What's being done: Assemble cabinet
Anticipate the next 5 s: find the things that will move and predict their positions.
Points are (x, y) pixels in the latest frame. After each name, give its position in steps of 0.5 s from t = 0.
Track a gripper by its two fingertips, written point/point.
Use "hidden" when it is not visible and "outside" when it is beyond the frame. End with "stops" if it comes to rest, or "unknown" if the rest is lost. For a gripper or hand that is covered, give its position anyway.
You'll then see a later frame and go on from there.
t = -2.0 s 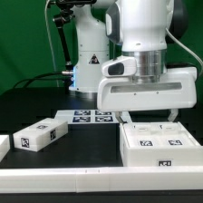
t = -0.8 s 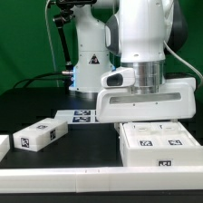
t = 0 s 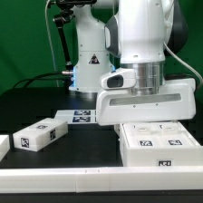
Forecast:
white cabinet body with two doors: (157, 146) (157, 146) (157, 145) (156, 143) (155, 139) (153, 135) (151, 133) (149, 131) (147, 130) (145, 129) (143, 132)
gripper: (127, 144)/(165, 141) (130, 145)/(163, 142) (143, 144)/(150, 143) (147, 143)/(147, 143) (146, 128)/(146, 128) (144, 122)/(144, 122) (141, 117)/(141, 116) (140, 106)/(140, 106) (139, 106)/(139, 106) (136, 94)/(136, 94) (136, 93)/(137, 93)

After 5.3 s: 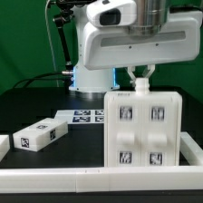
gripper: (139, 86)/(139, 86) (135, 84)/(141, 83) (115, 88)/(145, 86) (99, 94)/(138, 92) (74, 95)/(111, 96) (53, 97)/(90, 98) (38, 101)/(72, 104) (38, 101)/(72, 105) (22, 111)/(53, 117) (20, 116)/(52, 122) (21, 120)/(53, 126)

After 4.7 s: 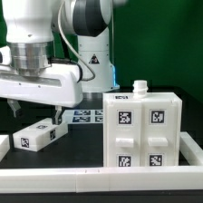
white rectangular cabinet top: (41, 134) (40, 134) (40, 134) (42, 132) (53, 119) (64, 107) (75, 94) (93, 80) (113, 70) (119, 68) (132, 72)
gripper: (20, 118)/(53, 124) (23, 124)/(54, 130) (25, 128)/(52, 133) (29, 129)/(51, 133) (39, 118)/(62, 122) (56, 98)/(82, 100) (58, 95)/(85, 97) (77, 77)/(106, 77) (96, 66)/(128, 67) (105, 62)/(138, 63) (119, 68)/(154, 69)

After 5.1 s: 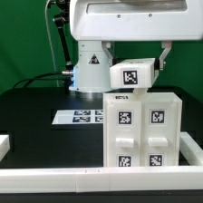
white cabinet body with two doors: (142, 135) (137, 135) (136, 136) (138, 136) (138, 136) (138, 136) (138, 136) (139, 136) (139, 136) (143, 136) (147, 135)
white rectangular cabinet top: (135, 73) (132, 81) (132, 85) (134, 85) (134, 85) (134, 85) (136, 85) (139, 85) (140, 85) (143, 86) (147, 85)
gripper: (119, 68)/(154, 69) (119, 74)/(154, 75) (116, 81)/(152, 82) (118, 81)/(154, 81) (118, 81)/(153, 82) (120, 80)/(153, 83) (125, 79)/(150, 85) (131, 78)/(146, 86) (138, 78)/(141, 87) (147, 78)/(140, 87) (153, 77)/(143, 89)

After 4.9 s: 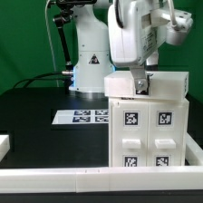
gripper: (151, 77)/(144, 87) (153, 70)/(148, 83) (155, 62)/(154, 72) (147, 60)/(172, 66) (138, 63)/(180, 65) (132, 68)/(185, 63) (129, 71)/(180, 63) (135, 79)/(173, 69) (133, 82)/(160, 72) (131, 87)/(156, 78) (130, 86)/(156, 79)

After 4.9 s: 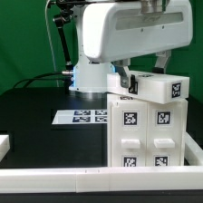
white cabinet body with two doors: (147, 136) (145, 136) (148, 136) (151, 136) (154, 136) (158, 136) (161, 136) (163, 136) stops
white rectangular cabinet top: (147, 87) (147, 87) (147, 88) (149, 88) (154, 88) (160, 88) (163, 87) (165, 87) (165, 88) stops
gripper: (132, 86)/(155, 79) (126, 85)/(159, 81) (131, 84)/(167, 83) (136, 83)/(169, 85) (142, 82)/(167, 86) (154, 83)/(168, 87) (162, 82)/(166, 87) (169, 82)/(165, 87) (172, 82)/(163, 87) (174, 79)/(165, 85) (181, 63)/(174, 65)

